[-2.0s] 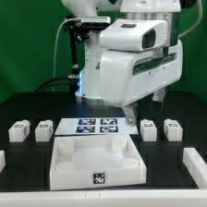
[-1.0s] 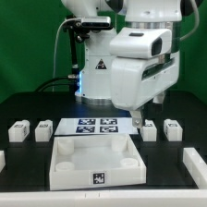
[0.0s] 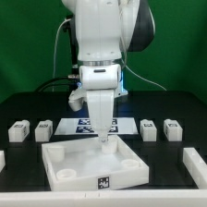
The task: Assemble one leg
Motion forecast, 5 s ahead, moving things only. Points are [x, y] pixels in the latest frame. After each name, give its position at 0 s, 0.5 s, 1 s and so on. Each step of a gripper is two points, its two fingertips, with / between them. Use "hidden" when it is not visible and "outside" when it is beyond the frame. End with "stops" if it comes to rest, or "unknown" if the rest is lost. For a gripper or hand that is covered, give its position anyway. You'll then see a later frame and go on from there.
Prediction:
white square tabletop: [93, 165] [92, 166] [92, 166] [81, 165] [71, 165] [70, 165] [91, 169] [120, 171] [137, 171] [140, 170] [140, 171]
robot gripper: [104, 143]/[102, 126] [95, 145]/[94, 127] [92, 153]/[91, 135] [93, 152]/[92, 140] [93, 151]/[93, 145] [93, 151]/[93, 146] [109, 156]/[109, 151] [136, 160]/[135, 154] [153, 159]/[152, 154] [155, 161]/[153, 152] [153, 163]/[150, 150]

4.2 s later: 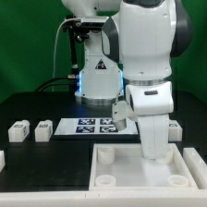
robot gripper: [156, 159]/[155, 154] [154, 162]/[152, 151] [152, 165]/[149, 149] [152, 161]/[147, 142] [154, 149]/[153, 132] [157, 141]/[174, 130] [160, 133]/[195, 127] [162, 130]/[203, 127] [160, 131]/[201, 128] [161, 131]/[201, 128] [163, 133]/[201, 130]

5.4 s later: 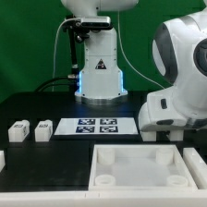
white table leg with tags: [174, 130] [177, 129] [176, 130] [154, 106] [138, 88] [142, 92] [142, 90] [163, 121] [179, 148] [179, 154] [179, 159]
robot gripper: [165, 134]/[195, 131] [168, 133]/[187, 131] [169, 134]/[185, 132] [145, 105]/[164, 102] [127, 82]/[149, 78] [130, 78]/[155, 75] [129, 73]/[155, 71] [148, 105]/[177, 102] [165, 134]/[192, 128] [165, 140]/[192, 135] [164, 145]/[194, 139]

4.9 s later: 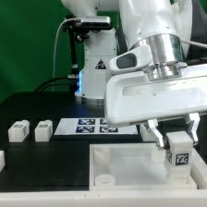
white square tabletop: [139, 170] [139, 170] [139, 170] [139, 170] [139, 170] [139, 170] [139, 170] [147, 170] [150, 171] stops
white table leg with tags: [179, 158] [179, 160] [180, 160] [180, 160] [177, 160] [177, 160] [175, 159] [180, 160] [186, 162] [190, 163] [190, 163]
robot gripper: [166, 145]/[192, 140] [159, 147]/[199, 138] [154, 148]/[204, 137] [153, 149]/[204, 138] [152, 149]/[204, 138] [153, 155]/[202, 144] [161, 155]/[191, 148] [166, 153]/[193, 153] [171, 151]/[189, 158] [173, 151]/[191, 160] [165, 156]/[201, 156]

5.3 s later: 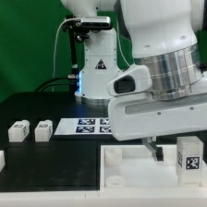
robot gripper: [160, 158]/[205, 154] [172, 157]/[201, 156] [176, 154]/[199, 160] [182, 152]/[198, 163] [176, 150]/[205, 161] [174, 154]/[205, 157] [174, 157]/[205, 156] [175, 154]/[199, 159] [173, 154]/[199, 161] [169, 155]/[203, 161] [166, 156]/[205, 156]

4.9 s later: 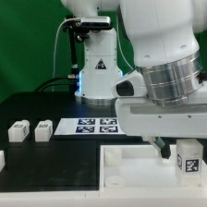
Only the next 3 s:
robot gripper: [166, 156]/[205, 161] [169, 157]/[205, 157] [174, 157]/[202, 157] [175, 154]/[199, 160] [183, 153]/[194, 164] [183, 150]/[192, 167] [182, 147]/[191, 169]

